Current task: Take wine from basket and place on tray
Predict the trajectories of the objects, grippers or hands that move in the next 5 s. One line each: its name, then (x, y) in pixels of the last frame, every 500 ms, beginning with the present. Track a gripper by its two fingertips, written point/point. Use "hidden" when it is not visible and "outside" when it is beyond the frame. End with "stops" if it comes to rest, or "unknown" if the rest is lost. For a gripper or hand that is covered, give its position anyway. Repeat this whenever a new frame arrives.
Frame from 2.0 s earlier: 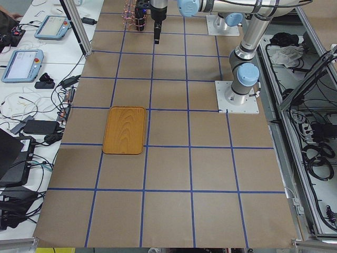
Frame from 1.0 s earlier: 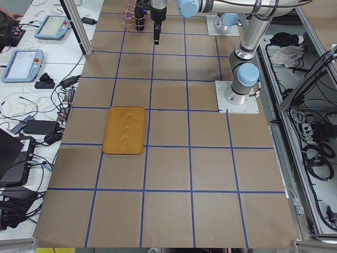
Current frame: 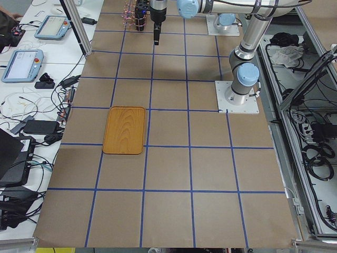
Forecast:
dark wine bottle: hidden hidden hidden hidden hidden (151, 30) (153, 35) (155, 44) (158, 52) stops
robot's left gripper: (157, 45)/(158, 35) (157, 45)/(158, 35) (157, 45)/(158, 35) (157, 46)/(158, 35) (156, 46)/(157, 35) (154, 50)/(155, 39) (153, 52)/(154, 41) stops
robot's right gripper: outside outside outside outside outside (154, 5)/(155, 3) (153, 26)/(155, 24) (157, 34)/(159, 31) (159, 40)/(161, 38) (159, 41)/(161, 39) (159, 42)/(163, 35)

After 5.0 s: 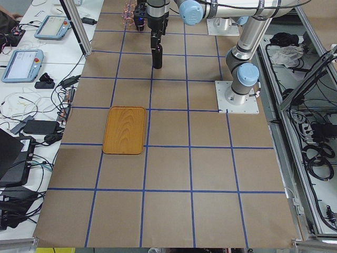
dark wine bottle: (157, 53) (157, 53) (157, 53) (157, 53) (157, 53) (157, 53) (157, 53) (157, 53) (157, 53) (152, 53) (142, 61)
robot's left gripper: (154, 53)/(155, 41) (154, 53)/(155, 41) (154, 47)/(155, 36) (154, 38)/(156, 28) (152, 38)/(154, 28) (153, 44)/(155, 34) (156, 46)/(158, 38) (157, 46)/(158, 38) (159, 45)/(160, 42) (155, 42)/(155, 39) (144, 49)/(145, 45)
robot's right gripper: (159, 42)/(163, 36) (157, 31)/(161, 24) (158, 4)/outside outside outside outside outside outside outside outside outside

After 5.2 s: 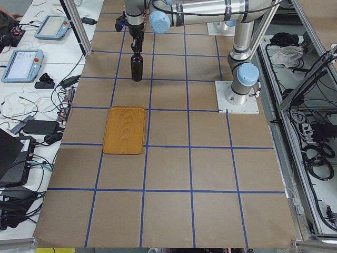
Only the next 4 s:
dark wine bottle: (137, 65) (132, 88) (128, 106) (125, 111) (123, 116) (122, 118) stops
robot's left gripper: (139, 56)/(140, 53) (133, 80)/(135, 76) (127, 101)/(129, 96) (122, 108)/(124, 104) (121, 109)/(124, 104) (122, 104)/(129, 93) (136, 75)/(142, 62) (148, 48)/(152, 37) (155, 36)/(158, 25)

